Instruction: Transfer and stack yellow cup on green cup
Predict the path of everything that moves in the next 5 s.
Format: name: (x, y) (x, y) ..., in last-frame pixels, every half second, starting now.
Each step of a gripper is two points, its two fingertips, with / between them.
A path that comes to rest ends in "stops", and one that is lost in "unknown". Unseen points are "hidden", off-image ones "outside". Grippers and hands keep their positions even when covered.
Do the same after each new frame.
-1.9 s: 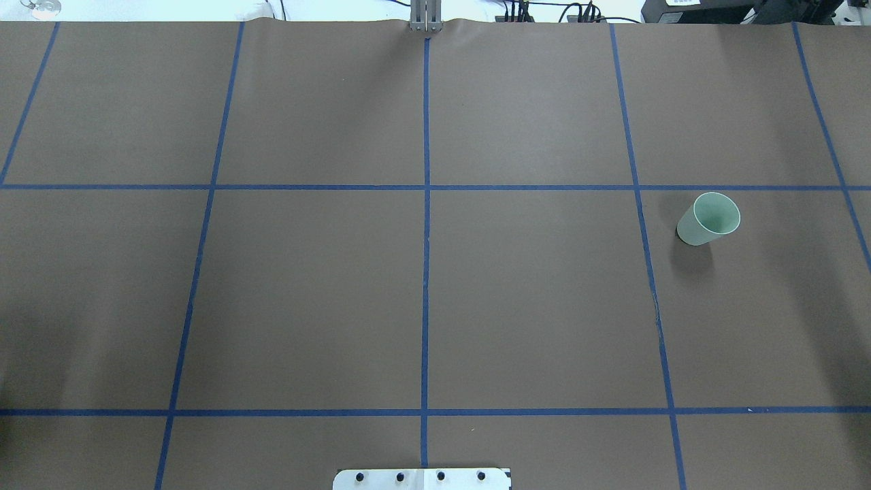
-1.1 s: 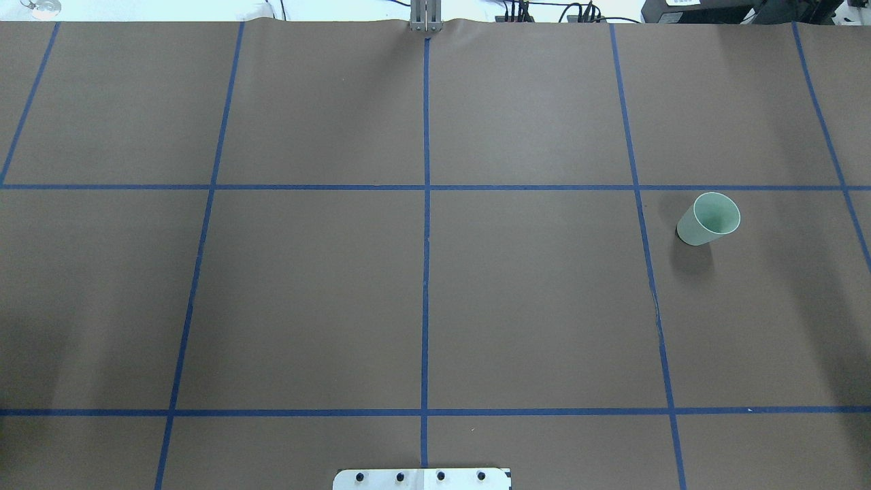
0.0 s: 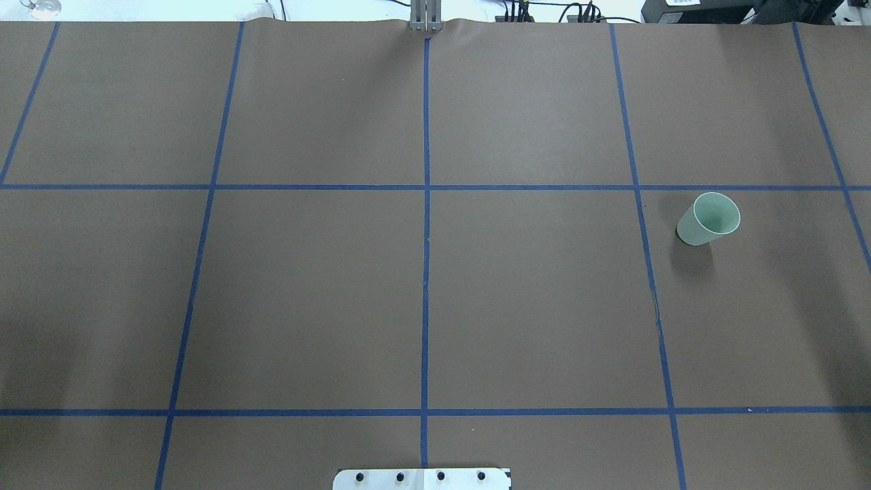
yellow cup: hidden hidden hidden hidden hidden (36, 53) (174, 65) (282, 79) (351, 121) (403, 160) (421, 191)
robot's left gripper: outside outside outside outside outside (22, 58)/(61, 43) (170, 69)/(206, 59) (286, 72)/(323, 71) (362, 110)/(396, 123) (403, 154)/(431, 174) (418, 179)/(444, 202)
robot's right gripper: outside outside outside outside outside outside outside (849, 197)/outside (804, 181)/(845, 180) (705, 172)/(743, 165) (598, 161)/(640, 154)

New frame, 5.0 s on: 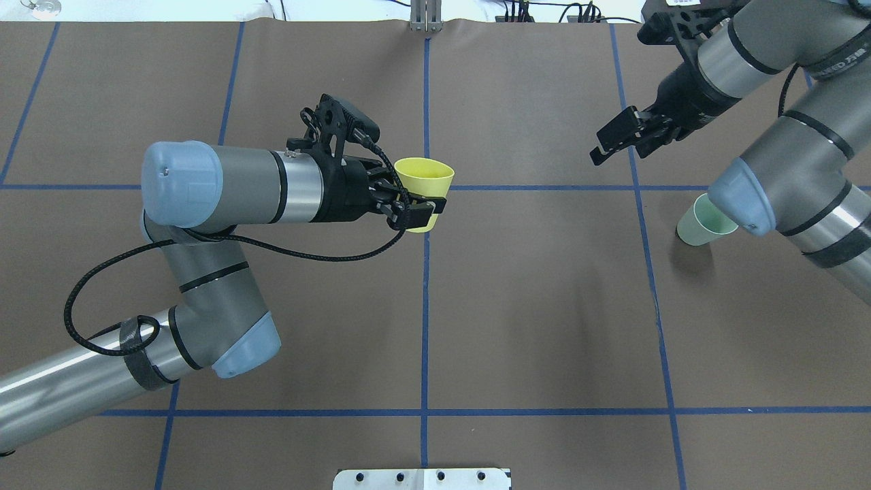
yellow cup: (422, 192) (423, 223) (432, 257) (448, 265) (464, 267) (471, 268) (471, 268) stops
robot's left gripper: (419, 180)/(445, 203) (424, 213)/(448, 238) (430, 245)/(453, 272) (458, 257)/(481, 287) (466, 256)/(489, 287) (471, 255)/(495, 285) stops
robot's right gripper: (595, 161)/(637, 154) (534, 168)/(576, 163) (515, 178)/(558, 175) (487, 198)/(531, 195) (478, 223)/(518, 223) (469, 255)/(507, 253) (483, 249)/(517, 249) (485, 252)/(514, 252) (484, 258)/(509, 257) (490, 259)/(502, 259) (495, 260)/(498, 260)

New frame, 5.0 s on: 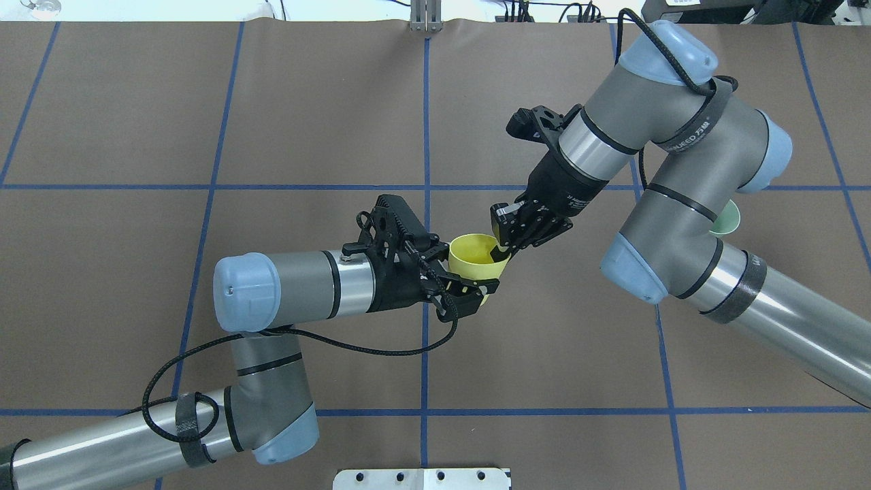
yellow cup: (478, 267) (484, 266) (496, 262) (514, 245) (545, 195) (595, 147) (672, 105) (705, 136) (734, 166) (733, 182) (730, 192)
robot's left gripper: (476, 254)/(500, 284) (480, 246)/(513, 288) (478, 240)/(513, 279) (474, 231)/(510, 269) (451, 205)/(487, 239) (405, 158)/(444, 184) (350, 118)/(394, 137) (307, 96)/(356, 113) (285, 90)/(335, 107) (275, 81)/(324, 99) (275, 80)/(325, 98)
robot's right gripper: (495, 260)/(498, 260) (498, 260)/(501, 260) (508, 258)/(510, 258) (525, 249)/(527, 249) (552, 208)/(554, 208) (609, 132)/(611, 132) (693, 100)/(695, 100) (744, 135)/(746, 134) (752, 157)/(754, 156) (749, 175)/(751, 175) (750, 183)/(752, 182)

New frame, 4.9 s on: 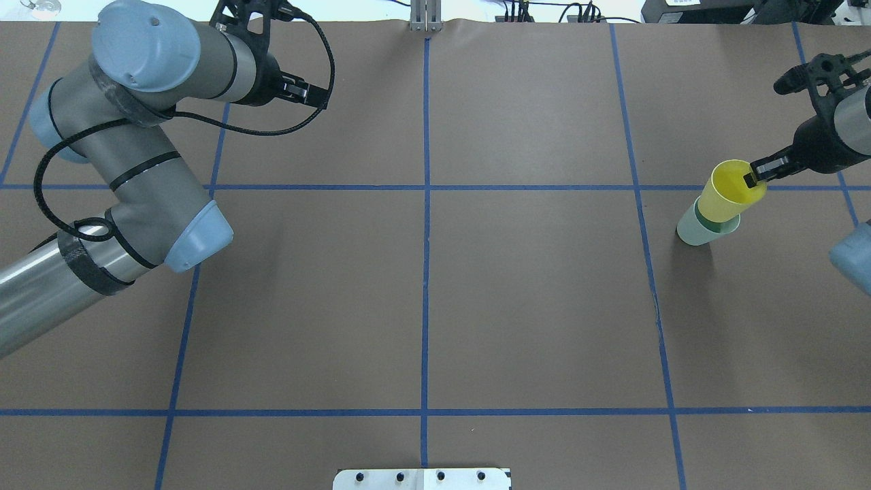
yellow cup: (731, 191) (729, 196) (727, 200) (729, 203) (719, 209) (714, 213) stops
robot's left gripper: (274, 80)/(324, 98) (275, 80)/(324, 98) (274, 81)/(324, 99) (275, 81)/(324, 99) (274, 81)/(324, 99) (274, 81)/(323, 99) (236, 62)/(285, 82) (104, 17)/(155, 47) outside outside outside
robot's right gripper: (749, 181)/(750, 181) (747, 188)/(749, 188) (744, 192)/(746, 191) (746, 193)/(748, 193) (746, 194)/(748, 193) (733, 197)/(766, 185) (747, 188)/(796, 173) (772, 182)/(825, 169) (826, 158)/outside outside outside

